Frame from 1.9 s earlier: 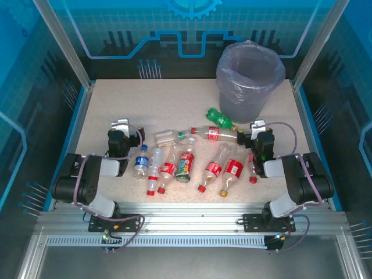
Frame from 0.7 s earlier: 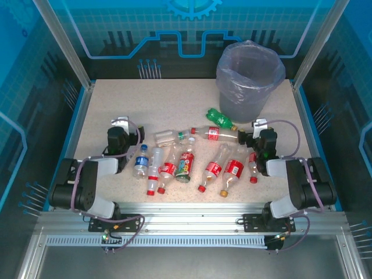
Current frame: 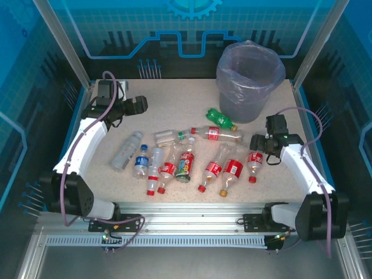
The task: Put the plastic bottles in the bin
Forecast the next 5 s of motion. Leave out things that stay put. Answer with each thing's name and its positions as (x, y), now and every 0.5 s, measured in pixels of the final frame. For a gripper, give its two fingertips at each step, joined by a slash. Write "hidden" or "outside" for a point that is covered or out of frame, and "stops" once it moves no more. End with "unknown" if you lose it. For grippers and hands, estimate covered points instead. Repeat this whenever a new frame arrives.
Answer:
red-capped cola bottle: (256, 157) (257, 156) (268, 144) (279, 132) (284, 83) (266, 41) hidden hidden hidden hidden hidden
robot's left gripper: (123, 107)/(143, 103) (130, 118)/(149, 115) (130, 117)/(149, 114) (130, 119)/(149, 116) (130, 121)/(149, 118) (131, 121)/(150, 118) (132, 122)/(150, 119) (132, 122)/(150, 119) (131, 122)/(150, 120) (128, 126)/(147, 125) (118, 140)/(138, 143)
robot's right gripper: (255, 144)/(273, 148) (253, 151)/(266, 155) (255, 150)/(267, 153) (271, 134)/(282, 138) (282, 84)/(294, 87) (260, 41)/(272, 40) (248, 52)/(257, 50) (242, 71)/(252, 69) (240, 71)/(256, 69) (244, 61)/(262, 58) (247, 86)/(266, 84)

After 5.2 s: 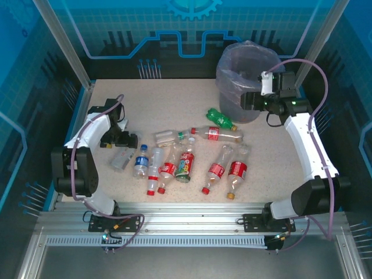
clear bottle with white cap: (126, 152) (127, 142) (129, 132) (140, 125) (166, 122) (178, 121) (180, 122) (208, 92) (236, 61) (250, 56) (251, 70)
robot's left gripper: (113, 147)/(133, 148) (116, 158)/(134, 159) (119, 157)/(132, 158) (142, 121)/(154, 123) (169, 127)/(177, 129) (177, 130)/(184, 131) (177, 129)/(185, 131) (169, 120)/(181, 125) (147, 118)/(164, 120) (134, 121)/(153, 125) (132, 123)/(152, 128)
robot's right gripper: (244, 100)/(262, 99) (243, 102)/(261, 102) (244, 104)/(262, 104) (215, 110)/(231, 108) (185, 115)/(196, 112) (178, 114)/(187, 113) (178, 113)/(185, 112) (192, 93)/(201, 91) (237, 50)/(252, 48) (248, 48)/(262, 46) (245, 65)/(257, 64)

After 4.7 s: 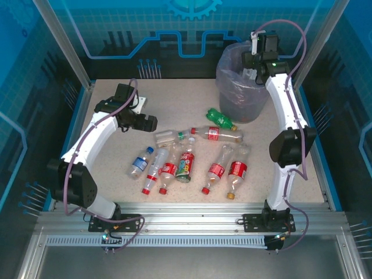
clear bottle with white cap: (252, 60) (250, 77) hidden hidden (250, 87) stops
blue-label water bottle: (140, 164) (140, 164) (140, 164) (140, 164) (140, 164) (139, 164) (138, 164) (150, 137) (166, 121) (180, 119) (181, 118)
robot's left gripper: (133, 122)/(153, 126) (132, 124)/(152, 128) (132, 126)/(152, 130) (129, 133)/(149, 138) (122, 153)/(141, 157) (127, 163)/(143, 168) (132, 166)/(142, 170) (133, 149)/(144, 153) (166, 126)/(174, 130) (178, 125)/(183, 127) (179, 125)/(184, 127)
robot's right gripper: (246, 57)/(260, 55) (245, 71)/(257, 70) (243, 75)/(260, 73) (246, 64)/(268, 61) (233, 85)/(253, 81) (239, 82)/(259, 80) (246, 83)/(266, 82) (234, 93)/(253, 90) (197, 114)/(210, 107) (180, 116)/(188, 112) (172, 111)/(178, 109)

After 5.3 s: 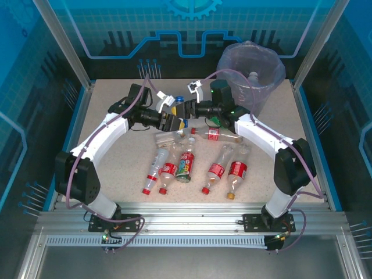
blue-label water bottle: (181, 117) (192, 112) (231, 68) (253, 65) hidden hidden hidden hidden hidden hidden hidden
red-capped cola bottle: (170, 167) (170, 167) (170, 167) (170, 167) (170, 167) (170, 167) (170, 167) (170, 167) (170, 167) (172, 167) (178, 167)
bottle with red and green label: (186, 162) (186, 162) (186, 162) (186, 162) (186, 162) (186, 162) (186, 162) (186, 162) (186, 162) (188, 162) (194, 163)
robot's left gripper: (178, 124)/(184, 126) (174, 120)/(184, 125) (168, 118)/(181, 124) (157, 123)/(174, 127) (153, 125)/(171, 130) (153, 125)/(170, 130) (152, 125)/(170, 131) (148, 132)/(166, 137) (140, 163)/(156, 164) (144, 173)/(158, 173) (148, 182)/(163, 181)
robot's right gripper: (173, 110)/(178, 108) (184, 103)/(192, 101) (226, 57)/(239, 55) (249, 49)/(262, 48) (245, 71)/(257, 70) (242, 74)/(259, 73) (244, 64)/(263, 63) (237, 82)/(258, 80) (231, 106)/(249, 104) stops

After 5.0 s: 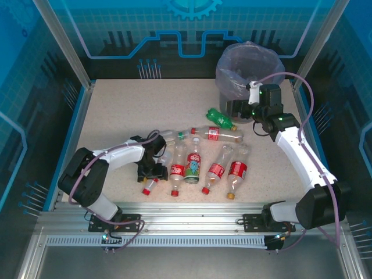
white-label bottle with red cap: (158, 170) (155, 170) (166, 150) (184, 130) (187, 129) (189, 127) (201, 95) (228, 70) (251, 52) hidden hidden
robot's left gripper: (148, 182)/(163, 181) (151, 181)/(160, 181) (161, 157)/(170, 156) (184, 140)/(191, 140) (187, 139)/(194, 140) (185, 139)/(195, 140) (171, 133)/(185, 133) (162, 125)/(179, 128) (160, 127)/(177, 130) (158, 129)/(175, 133) (158, 130)/(175, 133)
robot's right gripper: (230, 105)/(248, 104) (229, 105)/(247, 104) (211, 115)/(226, 113) (189, 123)/(199, 121) (183, 121)/(189, 121) (185, 119)/(189, 119) (195, 91)/(201, 89) (240, 46)/(249, 45) (246, 48)/(253, 47) (236, 69)/(242, 67) (233, 75)/(246, 74)

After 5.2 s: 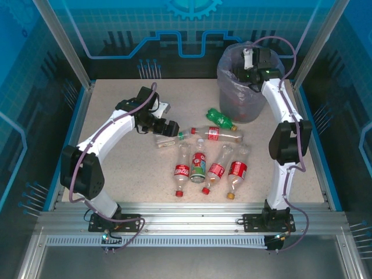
red-capped cola bottle: (182, 168) (182, 168) (182, 168) (182, 168) (181, 168) (181, 163) (181, 145) (188, 136) (189, 134) (193, 118) (207, 83)
robot's left gripper: (158, 130)/(175, 133) (159, 131)/(176, 135) (161, 169)/(180, 169) (172, 178)/(186, 176) (174, 179)/(188, 178) (174, 178)/(184, 177) (175, 154)/(184, 155) (184, 146)/(192, 148) (185, 146)/(193, 147) (178, 143)/(194, 147) (172, 147)/(188, 150)
robot's right gripper: (232, 75)/(249, 73) (240, 60)/(262, 58) (237, 92)/(257, 91) (231, 105)/(250, 105) (231, 108)/(250, 108) (229, 109)/(247, 109) (206, 115)/(219, 115) (187, 117)/(197, 118) (187, 114)/(194, 114) (189, 100)/(196, 99) (214, 55)/(226, 47)

